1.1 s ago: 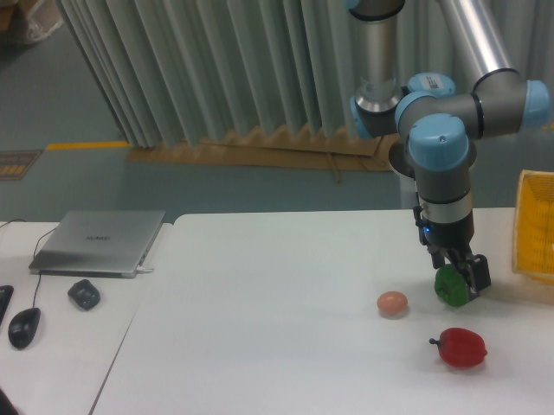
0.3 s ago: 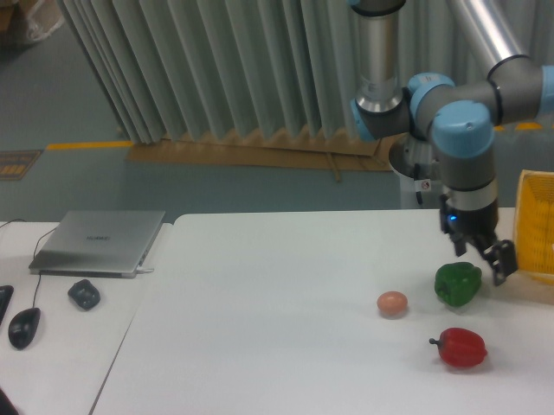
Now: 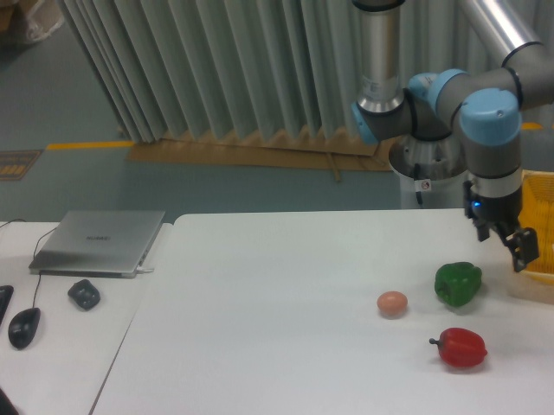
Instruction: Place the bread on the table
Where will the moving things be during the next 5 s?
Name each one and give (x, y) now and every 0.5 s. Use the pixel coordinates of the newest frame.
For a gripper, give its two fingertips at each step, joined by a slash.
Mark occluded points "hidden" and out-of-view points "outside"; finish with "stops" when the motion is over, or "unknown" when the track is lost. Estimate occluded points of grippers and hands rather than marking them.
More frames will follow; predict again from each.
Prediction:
gripper: (521, 268)/(488, 240) (538, 255)/(508, 226) (549, 248)/(522, 217) outside outside outside outside outside outside outside outside

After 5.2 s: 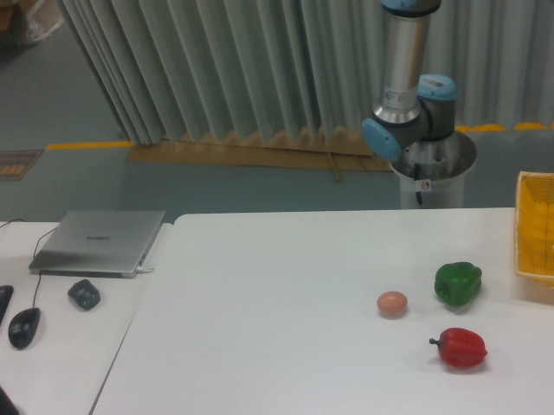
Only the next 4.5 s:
triangular bread: hidden hidden (470, 241) (408, 245) (394, 245) (388, 239) (377, 246) (370, 262) (375, 278) (375, 278)
gripper: outside (531, 226)/(525, 220) (477, 232)/(472, 227) (404, 240)/(400, 234) (392, 244)/(388, 237) (402, 256)/(380, 222) (402, 257)/(380, 223) (402, 257)/(380, 223) (448, 257)/(416, 227) (502, 250)/(467, 220)

